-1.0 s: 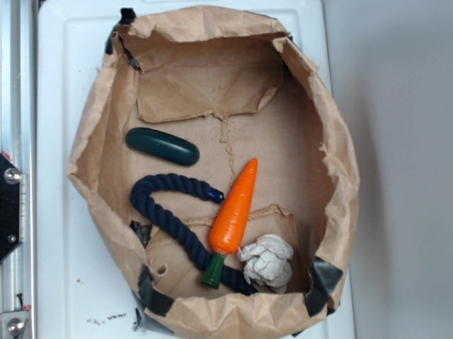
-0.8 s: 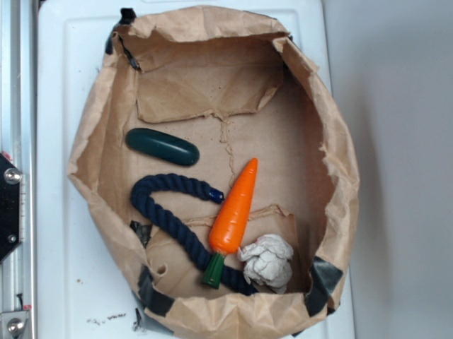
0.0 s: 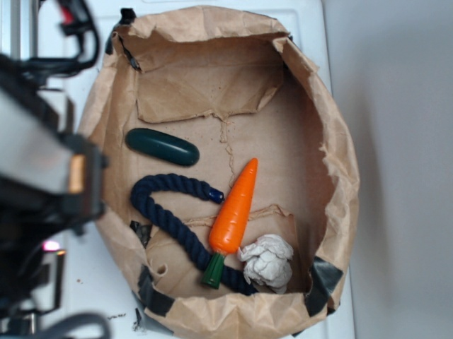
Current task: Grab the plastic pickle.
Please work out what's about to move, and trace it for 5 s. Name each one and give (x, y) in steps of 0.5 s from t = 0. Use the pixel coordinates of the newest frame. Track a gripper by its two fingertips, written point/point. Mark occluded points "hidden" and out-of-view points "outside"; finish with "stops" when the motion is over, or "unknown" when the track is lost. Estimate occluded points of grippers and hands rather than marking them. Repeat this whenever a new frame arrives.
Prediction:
navy blue rope: (185, 225) (185, 225) (185, 225) (185, 225) (185, 225) (184, 224) (184, 224) (184, 224) (184, 224) (190, 222) (193, 220)
black robot gripper: outside (198, 106)/(177, 177) (200, 112)/(184, 171) (199, 117)/(183, 171) (190, 114)/(174, 167) (167, 119)/(153, 170) (154, 123)/(141, 172) (156, 126)/(142, 173) (156, 129)/(143, 172) (164, 134)/(156, 161) (164, 136)/(156, 160)

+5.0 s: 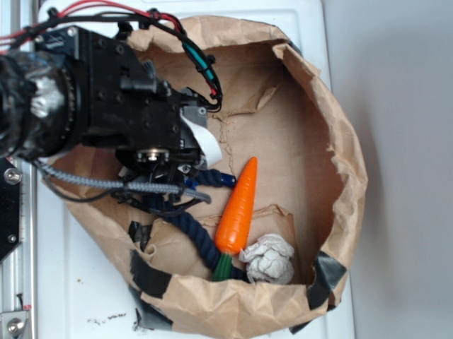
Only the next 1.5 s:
black robot gripper: (164, 136)/(156, 160) (167, 134)/(158, 159) (153, 127)/(147, 153) (197, 172)/(193, 202)

